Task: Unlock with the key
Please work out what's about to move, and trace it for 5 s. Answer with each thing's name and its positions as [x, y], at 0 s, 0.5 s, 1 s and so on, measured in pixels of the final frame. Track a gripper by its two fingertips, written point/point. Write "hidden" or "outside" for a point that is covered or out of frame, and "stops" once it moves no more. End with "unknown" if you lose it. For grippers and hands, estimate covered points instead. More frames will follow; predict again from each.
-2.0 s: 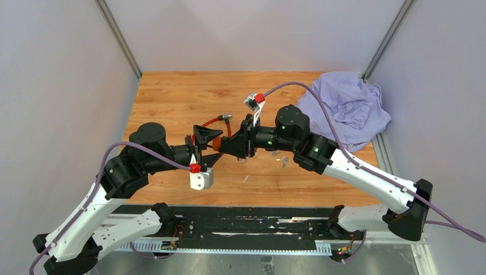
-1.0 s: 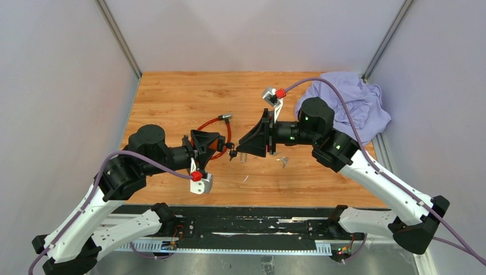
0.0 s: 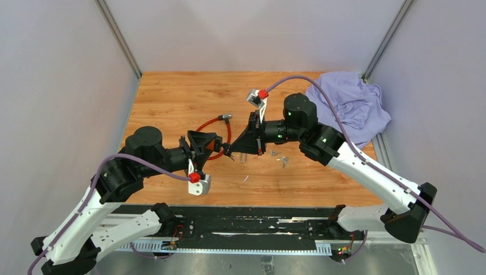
orange padlock: [213, 144] [213, 145] [212, 146] [211, 146] [206, 144] [207, 143] [211, 142] hidden [213, 141] [221, 145] [230, 147]
black-headed keys: [228, 151] [228, 153] [227, 154] [226, 155] [223, 156] [222, 154] hidden [229, 154] [233, 154] [241, 159] [247, 160]
robot's left gripper: [217, 136]/[216, 147] [215, 137]/[214, 148] [216, 138]/[215, 149] [215, 139]/[214, 150] [211, 139]/[210, 147] [213, 137]/[212, 146] [215, 133]/[215, 144] [215, 134]/[215, 146] [213, 126]/[214, 152] [219, 138]/[218, 162] [219, 142]/[219, 145]
robot's right gripper: [228, 149]/[228, 149] [229, 154]/[232, 147] [223, 154]/[227, 147] [222, 150]/[222, 150] [219, 149]/[219, 149] [221, 151]/[227, 145] [211, 150]/[220, 138] [206, 144]/[214, 135] [212, 144]/[214, 141] [228, 152]/[230, 150] [225, 152]/[227, 151]

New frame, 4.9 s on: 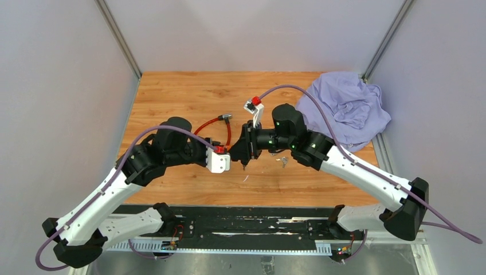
orange padlock: [226, 149] [245, 141] [263, 133] [268, 132] stops
black-headed keys: [244, 163] [261, 150] [279, 138] [283, 138] [281, 143] [280, 146] [281, 146] [282, 146] [283, 146] [283, 146] hidden
robot's left gripper: [220, 143]/[220, 147] [223, 124]/[218, 149] [213, 112]/[216, 137] [202, 105]/[210, 130] [202, 105]/[211, 130] [202, 103]/[212, 128] [194, 96]/[208, 119] [192, 103]/[207, 125] [194, 113]/[207, 134] stops
robot's right gripper: [226, 154]/[228, 152] [239, 139]/[242, 141] [264, 131]/[267, 132] [266, 135]/[269, 136] [265, 137]/[268, 137] [266, 133]/[278, 135] [277, 124]/[290, 125] [275, 155]/[286, 153] [268, 150]/[276, 148] [269, 153]/[276, 151] [268, 155]/[272, 153]

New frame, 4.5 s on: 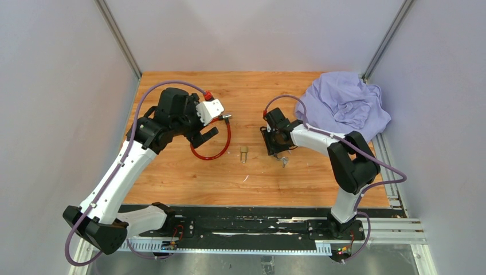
small silver keys: [275, 153] hidden hidden hidden hidden hidden hidden [241, 141] [232, 144] stops
robot's left gripper: [195, 113]/[208, 135] [195, 113]/[208, 135] [195, 113]/[208, 135] [195, 113]/[207, 135] [195, 113]/[207, 135] [194, 114]/[206, 136] [199, 135]/[213, 156] [211, 134]/[220, 156] [229, 133]/[236, 153] [230, 138]/[234, 148] [231, 142]/[233, 149]
robot's right gripper: [269, 153]/[276, 151] [268, 155]/[272, 153] [269, 154]/[270, 154] [267, 157]/[271, 156] [269, 158]/[271, 157] [270, 159]/[270, 159] [258, 146]/[259, 146] [240, 135]/[240, 135] [231, 139]/[231, 139] stops

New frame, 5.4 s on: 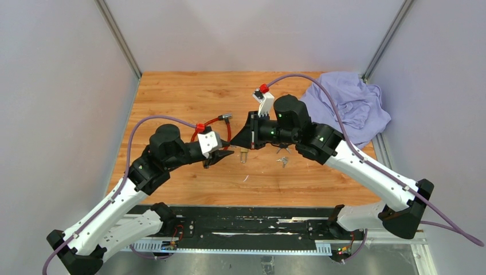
small silver keys: [232, 147] [230, 146] [228, 145] [221, 145] [219, 153] [219, 157] [219, 156] [217, 152] [217, 150] stops
robot's left gripper: [232, 145]/[234, 151] [231, 144]/[231, 144] [227, 141]/[227, 141] [219, 141]/[219, 141] [218, 142]/[218, 142] [220, 146]/[220, 146] [219, 144]/[219, 144] [218, 139]/[218, 139] stops
robot's right gripper: [231, 142]/[231, 142] [231, 143]/[231, 143] [230, 142]/[230, 142] [229, 146]/[234, 143] [226, 147]/[232, 143] [222, 155]/[225, 151] [219, 155]/[220, 153] [216, 153]/[217, 152] [215, 151]/[215, 151] [216, 148]/[216, 148] [217, 144]/[217, 143]

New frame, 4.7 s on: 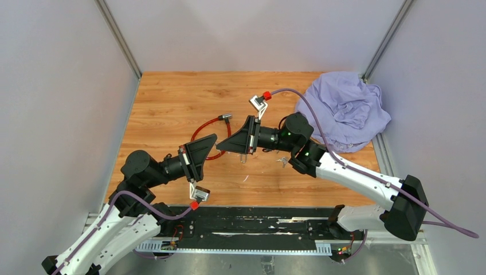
small silver keys: [218, 148] [218, 148] [219, 148] [218, 147] [218, 147] [218, 146] [217, 145] [218, 146] [210, 167] [201, 196] [198, 198]
robot's left gripper: [217, 136]/[217, 136] [217, 136]/[217, 136] [217, 135]/[217, 135] [217, 134]/[217, 134] [217, 132]/[217, 132] [216, 131]/[216, 131] [217, 132]/[217, 132] [216, 131]/[216, 131] [215, 130]/[215, 130] [209, 121]/[206, 130] [175, 127]/[179, 148]
robot's right gripper: [217, 145]/[217, 145] [217, 143]/[217, 142] [217, 142]/[217, 142] [217, 143]/[217, 143] [217, 144]/[217, 143] [220, 142]/[220, 142] [218, 143]/[219, 143] [217, 141]/[217, 141] [218, 142]/[218, 142] [232, 147]/[232, 147] [233, 171]/[241, 164]

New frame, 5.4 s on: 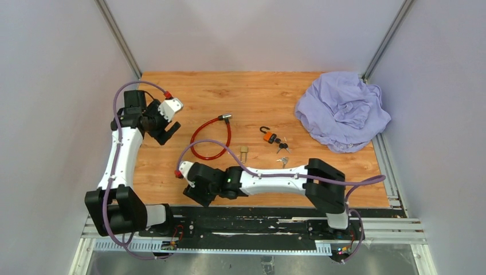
small silver keys: hidden hidden hidden hidden hidden [216, 185] hidden hidden hidden [216, 160] [215, 159]
robot's left gripper: [157, 121]/[171, 136] [152, 117]/[167, 129] [153, 117]/[168, 129] [154, 118]/[169, 130] [159, 120]/[172, 132] [183, 147]/[188, 163] [198, 155]/[200, 173] [210, 158]/[211, 173] [216, 158]/[217, 165] [215, 159]/[215, 160] [214, 158]/[214, 158]
robot's right gripper: [198, 200]/[204, 188] [196, 201]/[201, 191] [198, 197]/[201, 192] [199, 192]/[200, 192] [209, 186]/[210, 185] [218, 182]/[218, 182] [215, 170]/[215, 170] [212, 159]/[213, 158] [213, 157]/[213, 157] stops

